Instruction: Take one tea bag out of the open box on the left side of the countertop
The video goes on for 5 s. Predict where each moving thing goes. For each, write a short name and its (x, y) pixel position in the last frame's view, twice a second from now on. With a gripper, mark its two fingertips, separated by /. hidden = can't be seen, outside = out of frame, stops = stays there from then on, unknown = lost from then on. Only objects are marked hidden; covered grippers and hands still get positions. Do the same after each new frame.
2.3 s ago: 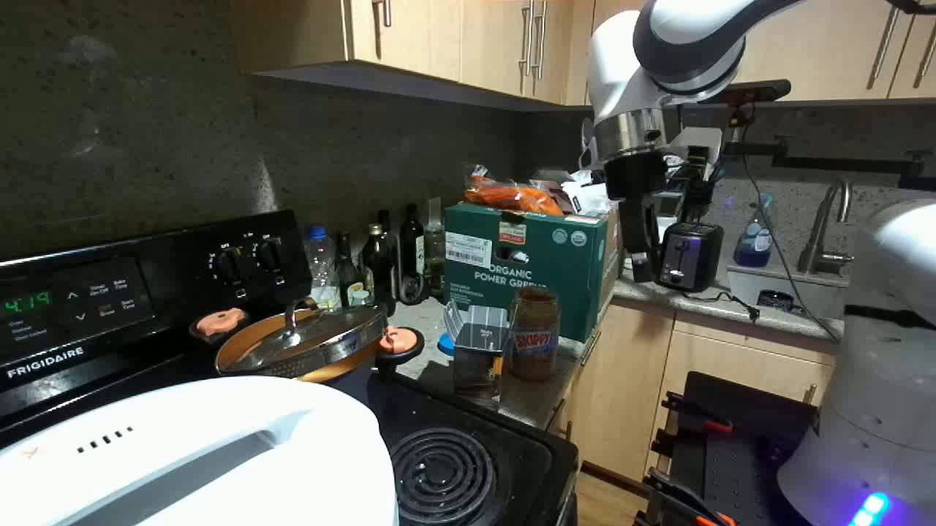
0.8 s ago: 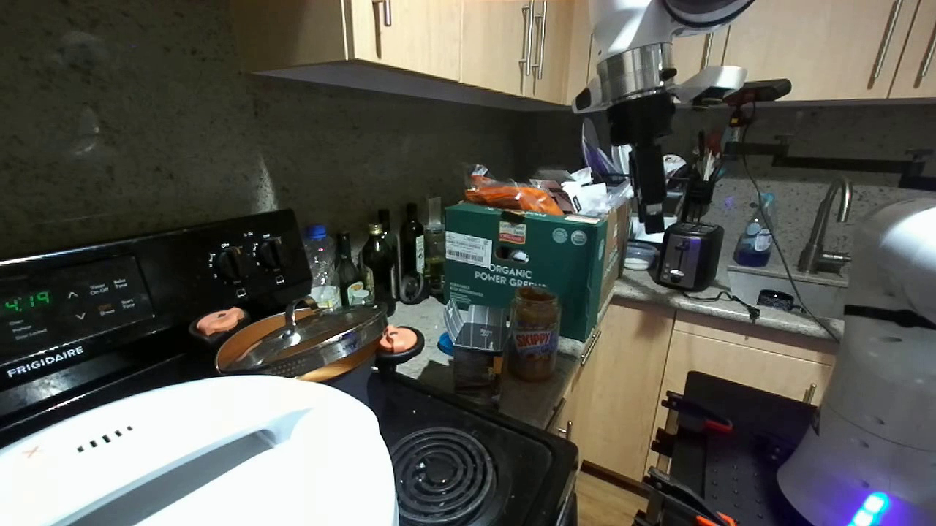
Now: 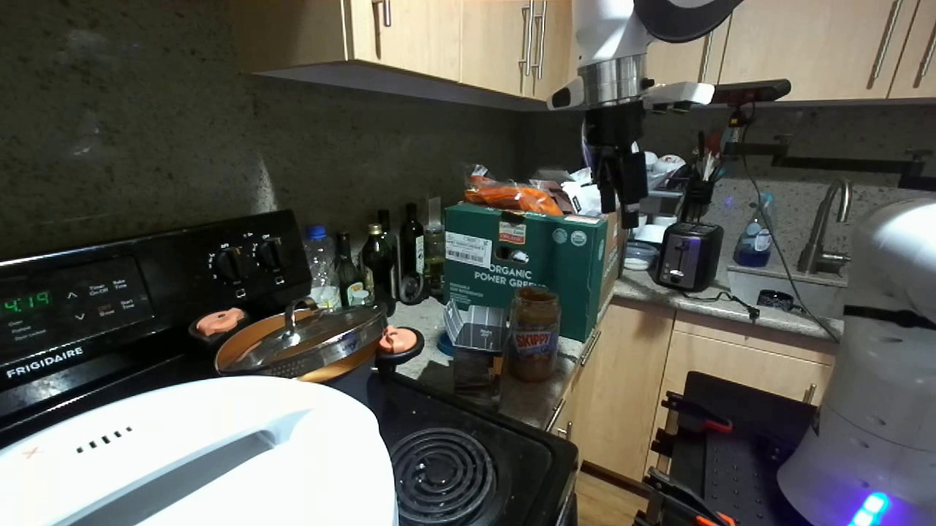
gripper: (607, 213)/(628, 227) (569, 212)/(592, 225) (537, 212)/(556, 220) (519, 217)/(541, 225) (509, 225)/(544, 233) (478, 244)/(512, 250) (485, 272)/(496, 273) (463, 324)/(484, 325) (458, 341)/(474, 343) (456, 339)/(473, 342) (453, 332)/(482, 339)

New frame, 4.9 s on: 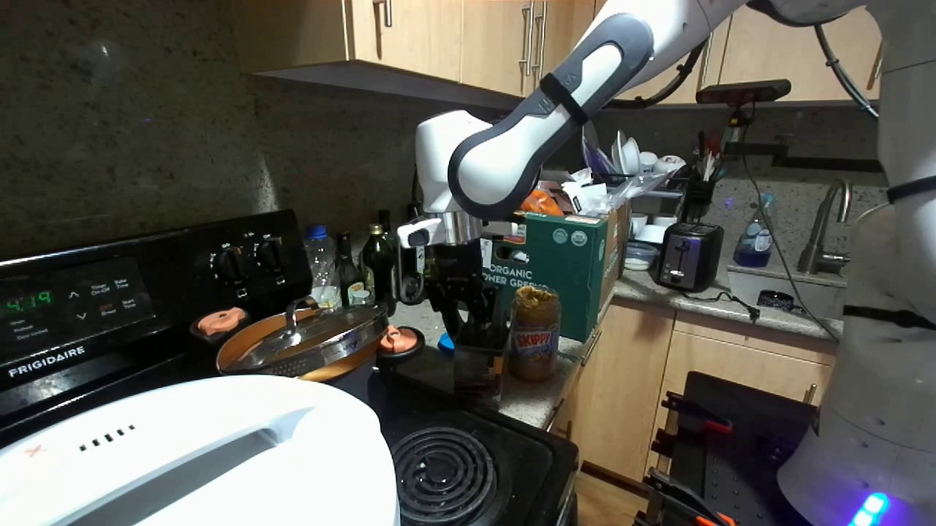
tea bag packet: (477, 355) (477, 355) (477, 355) (477, 355) (477, 355) (476, 356) (476, 357) (475, 358) (474, 355) (472, 351) (469, 317)
gripper: (455, 333)/(480, 339) (448, 329)/(488, 338) (450, 332)/(480, 339) (462, 321)/(476, 324) (478, 321)/(504, 326) (480, 331)/(505, 336) (475, 341)/(501, 345) (466, 346)/(493, 348) (471, 351)/(482, 352) (470, 337)/(472, 337) (469, 296)/(471, 296)

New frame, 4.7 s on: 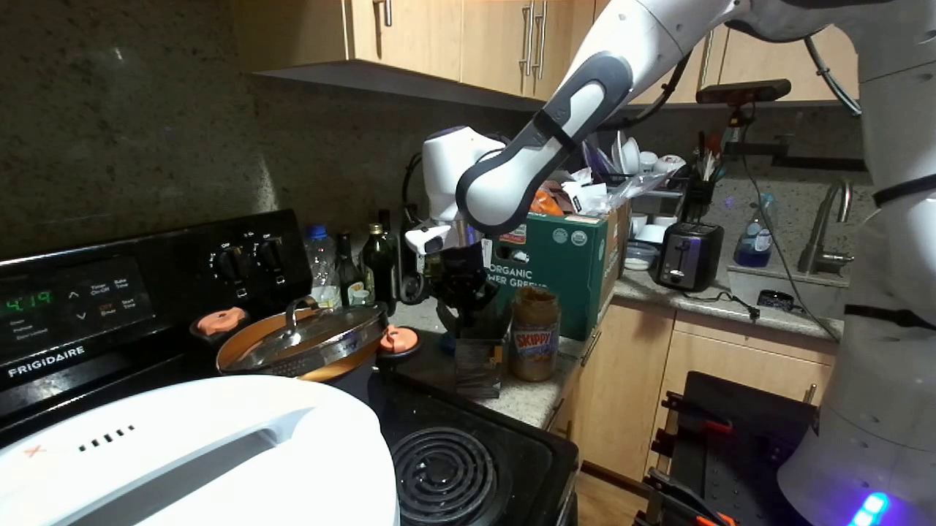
tea bag packet: (471, 343) (468, 308) (463, 287) (459, 290) (462, 315) (468, 339) (484, 361) (496, 378) (496, 375) (494, 376) (484, 380)
gripper: (468, 324)/(471, 324) (469, 284)/(471, 284) (466, 260)/(468, 261) (463, 264)/(465, 264) (463, 284)/(465, 284) (474, 318)/(476, 318) (492, 347)/(494, 347) (504, 357)/(505, 358) (504, 357)/(505, 358) (504, 357)/(505, 358) (490, 363)/(491, 364)

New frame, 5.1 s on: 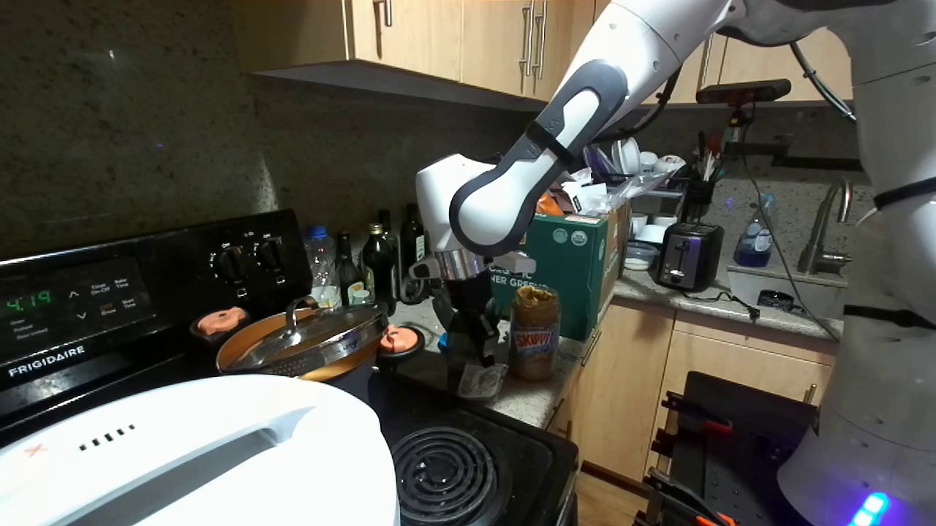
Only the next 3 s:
tea bag packet: (481, 381) (472, 375) (466, 370) (464, 378) (462, 386) stops
gripper: (487, 364)/(488, 365) (476, 359)/(477, 360) (470, 353)/(471, 354) (465, 370)/(466, 371) (462, 372)/(469, 381) (444, 353)/(462, 373) (429, 339)/(453, 358)

